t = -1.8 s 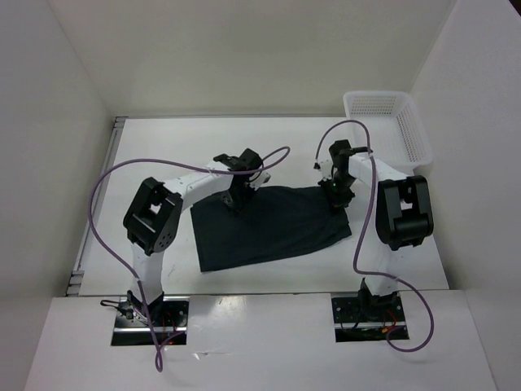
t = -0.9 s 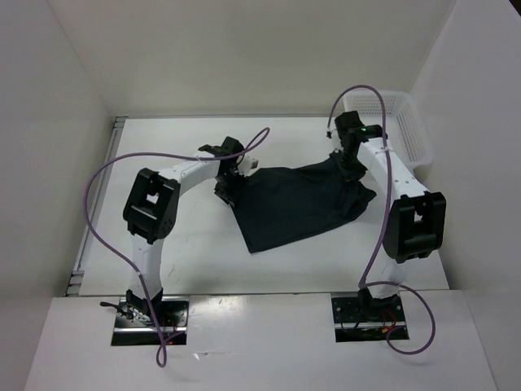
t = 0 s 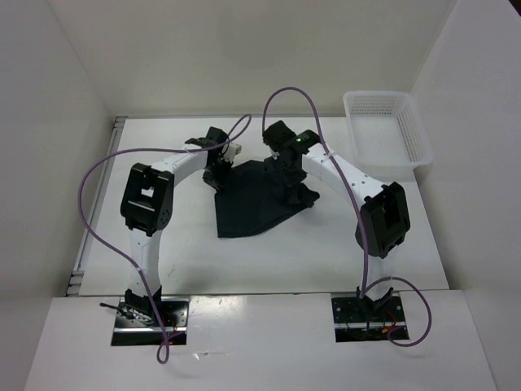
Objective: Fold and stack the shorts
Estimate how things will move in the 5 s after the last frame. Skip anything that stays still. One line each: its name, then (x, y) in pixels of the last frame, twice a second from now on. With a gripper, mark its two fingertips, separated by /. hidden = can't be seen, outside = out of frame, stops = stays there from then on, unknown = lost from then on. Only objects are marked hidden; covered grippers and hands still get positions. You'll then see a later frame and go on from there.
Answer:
dark navy shorts: (260, 197) (263, 196) (273, 195) (280, 198) (303, 191) (316, 185) (308, 182) (291, 181) (277, 184) (268, 186) (268, 184)
robot's left gripper: (220, 191)/(221, 191) (204, 173)/(211, 176) (252, 174)/(261, 180) (278, 198)/(283, 202) (250, 181)/(257, 184) (252, 192)/(259, 195) (258, 193)/(259, 193) (258, 192)/(258, 192) (253, 189)/(254, 190) (242, 183)/(245, 184) (209, 163)/(218, 164)
robot's right gripper: (296, 184)/(297, 183) (323, 192)/(324, 191) (332, 193)/(333, 192) (338, 191)/(339, 191) (369, 193)/(370, 192) (377, 182)/(378, 181) (353, 173)/(355, 172) (306, 171)/(307, 171) (282, 182)/(283, 182) (243, 192)/(260, 186) (257, 178)/(273, 168)

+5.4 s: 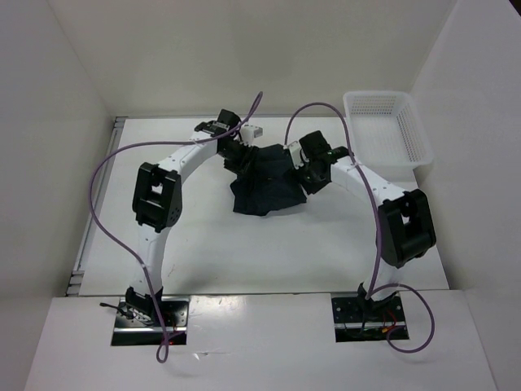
dark navy shorts: (268, 182) (268, 181) (268, 178) (266, 172) (266, 170) (266, 170) (265, 169) (266, 169) (267, 170) stops
robot's left gripper: (244, 176)/(254, 180) (246, 179)/(249, 180) (251, 172)/(251, 172) (253, 151)/(253, 151) (248, 154)/(248, 154) (246, 155)/(246, 155) (245, 155)/(246, 155) (245, 155)/(246, 155) (240, 154)/(241, 154) (247, 153)/(250, 154) (234, 147)/(250, 152)
robot's right gripper: (298, 199)/(315, 187) (298, 210)/(313, 197) (293, 197)/(305, 193) (294, 196)/(306, 192) (300, 196)/(300, 196) (302, 192)/(306, 191) (290, 199)/(302, 194) (288, 189)/(298, 185) (300, 191)/(300, 191) (304, 195)/(312, 188) (298, 202)/(311, 190)

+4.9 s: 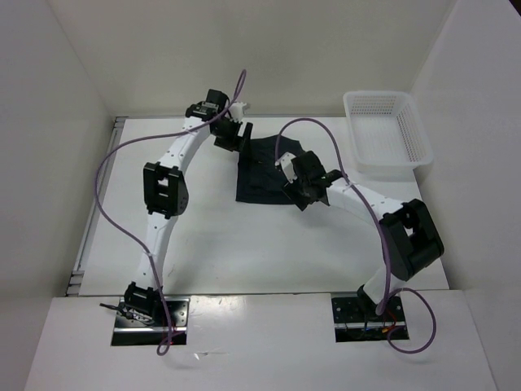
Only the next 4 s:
robot's left gripper: (235, 151)/(251, 155) (247, 178)/(260, 183) (253, 182)/(255, 183) (244, 175)/(244, 175) (238, 198)/(238, 198) (225, 183)/(239, 187) (136, 153)/(161, 152) (127, 172)/(152, 167) (125, 170)/(150, 166)
robot's right gripper: (300, 202)/(312, 190) (296, 202)/(308, 190) (300, 202)/(306, 197) (305, 201)/(305, 201) (295, 211)/(305, 202) (297, 201)/(316, 181) (358, 179)/(386, 174) (363, 189)/(393, 188) (364, 187)/(393, 187)

